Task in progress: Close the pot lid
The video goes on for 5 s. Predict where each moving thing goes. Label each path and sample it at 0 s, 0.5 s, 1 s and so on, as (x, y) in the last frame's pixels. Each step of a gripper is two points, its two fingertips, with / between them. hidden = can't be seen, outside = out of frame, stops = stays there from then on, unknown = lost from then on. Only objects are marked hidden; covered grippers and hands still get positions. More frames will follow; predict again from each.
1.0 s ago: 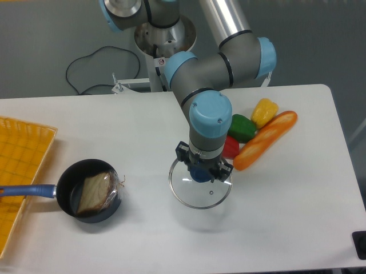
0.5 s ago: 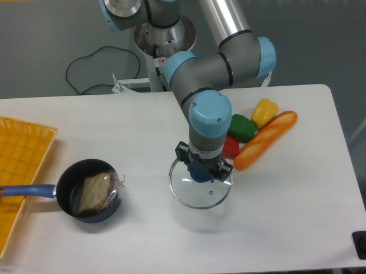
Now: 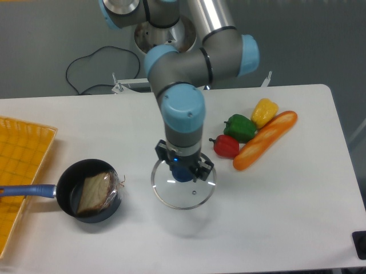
glass pot lid with blue knob: (184, 183) (151, 173) (118, 164) (102, 162) (100, 166) (100, 170) (97, 173) (93, 180) (93, 184) stops
gripper: (193, 178)/(177, 170) (166, 172)/(151, 165) (125, 158)/(110, 152) (100, 157)/(86, 150) (104, 163)/(90, 157) (103, 167)/(89, 162) (99, 170)/(86, 166) (95, 176)/(82, 172) (93, 182)/(81, 177) stops

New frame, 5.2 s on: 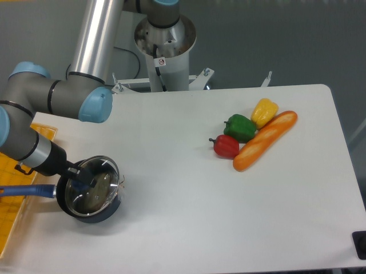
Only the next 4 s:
gripper: (93, 183)/(80, 178) (96, 184)/(79, 178) (95, 184)/(76, 177) (93, 183)/(71, 174) (82, 174)/(58, 166) (103, 170)/(75, 160) (144, 178)/(114, 165) (190, 185)/(161, 169) (226, 183)/(198, 165)

